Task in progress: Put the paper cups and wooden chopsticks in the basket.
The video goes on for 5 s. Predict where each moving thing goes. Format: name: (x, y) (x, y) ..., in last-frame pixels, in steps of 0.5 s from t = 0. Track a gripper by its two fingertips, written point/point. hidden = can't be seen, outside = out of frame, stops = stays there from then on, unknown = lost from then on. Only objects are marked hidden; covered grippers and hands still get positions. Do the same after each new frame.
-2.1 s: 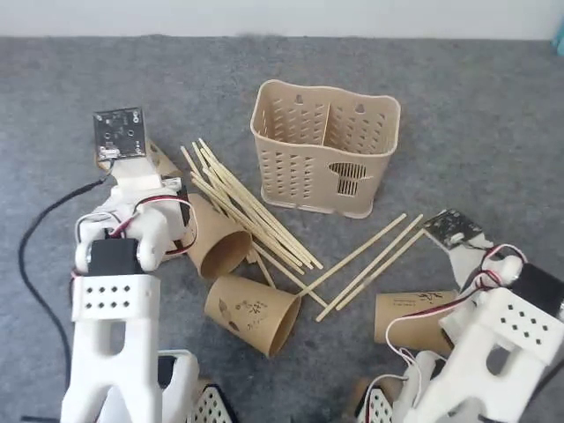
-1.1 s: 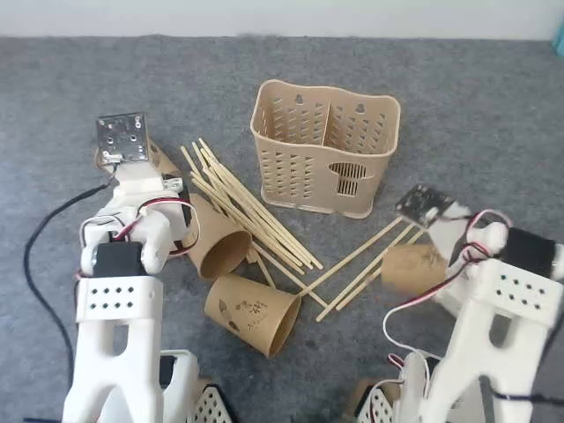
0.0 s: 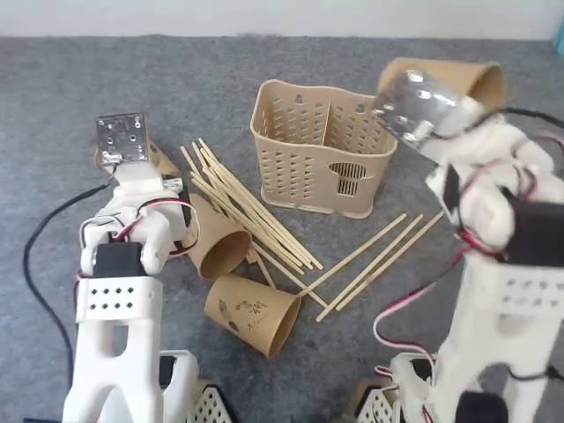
brown paper cup: (443, 91) (409, 92) (379, 98) (366, 109) (369, 112) (374, 110) (373, 111) (360, 100) (365, 102) (371, 106) (370, 104)
right gripper: (444, 118)/(464, 92) (413, 118)/(423, 87) (391, 118)/(398, 83) (399, 120)/(416, 85) (449, 138)/(469, 110) (482, 171)/(490, 154) (433, 148)/(440, 129) (392, 133)/(400, 112) (405, 132)/(421, 107) (416, 131)/(437, 104) (404, 125)/(424, 101)

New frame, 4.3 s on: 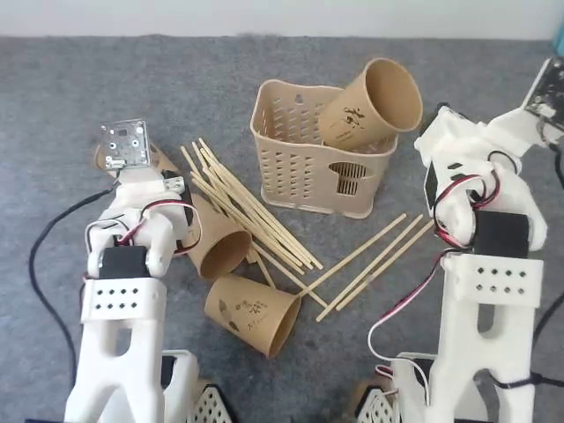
brown paper cup: (371, 107) (371, 105) (370, 103) (369, 103) (366, 110) (358, 133) stops
brown paper cup: (211, 236) (211, 236) (211, 236) (211, 236) (211, 236) (211, 236) (211, 236) (211, 236) (205, 230) (196, 216) (189, 206)
left gripper: (150, 209)/(185, 198) (150, 209)/(185, 198) (150, 209)/(185, 198) (150, 209)/(185, 198) (150, 209)/(185, 198) (147, 209)/(181, 198) (142, 214)/(173, 204) (184, 233)/(210, 234) (206, 240)/(224, 246) (192, 230)/(203, 233) (170, 219)/(186, 220)
right gripper: (421, 134)/(442, 106) (409, 127)/(429, 102) (396, 121)/(416, 98) (392, 112)/(408, 98) (393, 106)/(406, 102) (405, 132)/(425, 126) (451, 210)/(470, 209) (449, 247)/(466, 248) (448, 270)/(464, 271) stops

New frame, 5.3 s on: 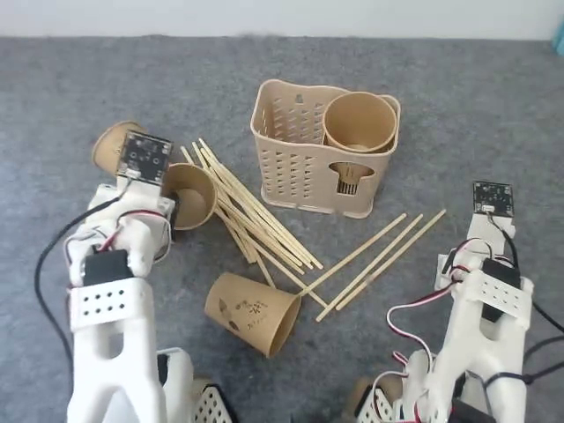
brown paper cup: (185, 200) (185, 200) (177, 189) (173, 172) (194, 139) (275, 113) (356, 88) (363, 115) (358, 131) stops
brown paper cup: (129, 226) (129, 226) (129, 226) (131, 235) (134, 243) stops
left gripper: (155, 213)/(176, 211) (147, 192)/(169, 189) (153, 183)/(163, 184) (141, 166)/(152, 164) (160, 134)/(170, 129) (238, 109)/(248, 105) (316, 85)/(325, 82) (322, 101)/(340, 99) (236, 101)/(293, 81) (99, 192)/(144, 166) (104, 210)/(144, 184)
right gripper: (448, 270)/(464, 271) (448, 270)/(464, 271) (448, 270)/(464, 271) (448, 270)/(464, 271) (447, 270)/(463, 272) (447, 270)/(462, 272) (446, 271)/(462, 272) (446, 271)/(462, 272) (447, 270)/(463, 271) (444, 272)/(460, 274) (402, 286)/(416, 270)

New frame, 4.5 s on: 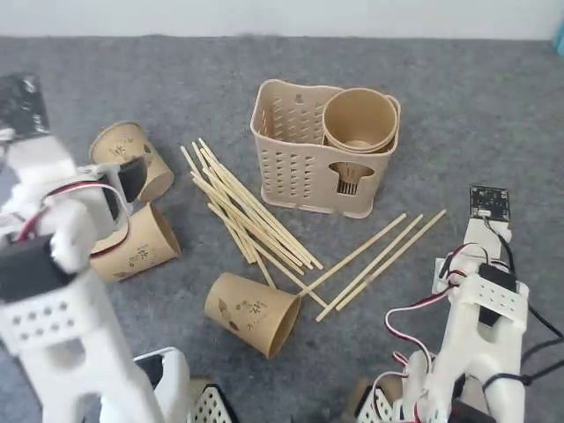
brown paper cup: (253, 313) (253, 313) (253, 313) (253, 313) (253, 313) (248, 310) (284, 291) (303, 213) (329, 111) (367, 80) (372, 82)
left gripper: (99, 192)/(144, 166) (104, 210)/(144, 184) (110, 229)/(144, 202) (111, 238)/(141, 211) stops
right gripper: (444, 272)/(460, 274) (402, 286)/(416, 270) (360, 300)/(373, 266) (316, 328)/(328, 275) (284, 327)/(290, 277) (274, 315)/(272, 294) (304, 277)/(306, 260) (329, 206)/(335, 195) (363, 122)/(372, 118) (398, 91)/(409, 90) (405, 89)/(416, 89)

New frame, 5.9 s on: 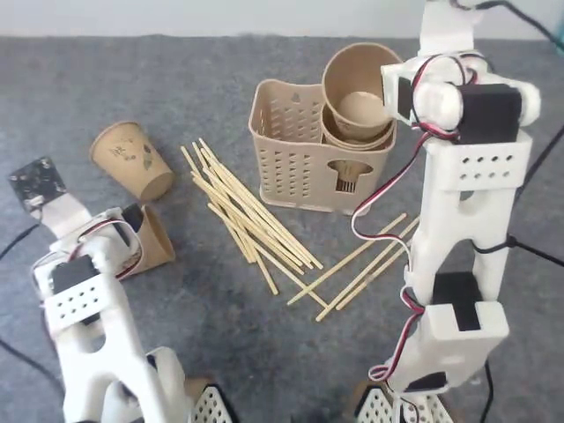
brown paper cup: (363, 93) (361, 105) (358, 118) (357, 123) stops
brown paper cup: (129, 245) (129, 246) (130, 246) (130, 249) (130, 250) (129, 251) (119, 253) (63, 257) (25, 263) (22, 250) (22, 241)
left gripper: (112, 239)/(141, 211) (114, 240)/(143, 213) (116, 240)/(145, 214) (109, 239)/(139, 216) (131, 236)/(173, 226) (155, 242)/(185, 240) (152, 249)/(164, 248) (97, 257)/(108, 254) (48, 264)/(57, 258) (29, 251)/(39, 244) (15, 243)/(30, 231)
right gripper: (393, 95)/(405, 93) (413, 143)/(427, 142) (433, 191)/(449, 190) (429, 241)/(446, 240) (422, 262)/(439, 260) stops

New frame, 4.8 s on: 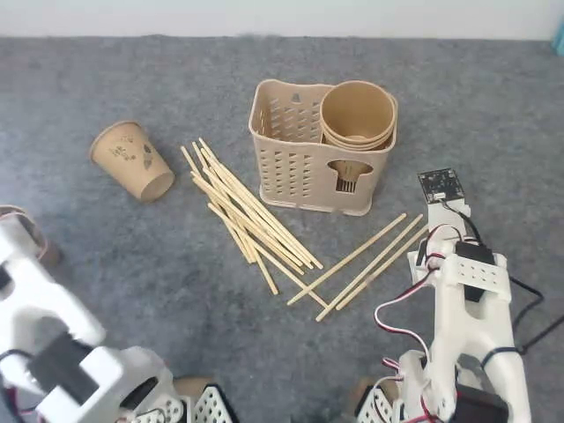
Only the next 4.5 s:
brown paper cup: (21, 243) (22, 238) (19, 234) hidden hidden hidden hidden (333, 79) (335, 85) (335, 84)
left gripper: (18, 243)/(27, 236) (12, 241)/(35, 224) (25, 246)/(63, 220) (38, 228)/(78, 208) (67, 174)/(112, 153) (159, 145)/(205, 127) (251, 115)/(298, 100) (326, 93)/(373, 83) (335, 99)/(381, 102) (335, 95)/(375, 108)

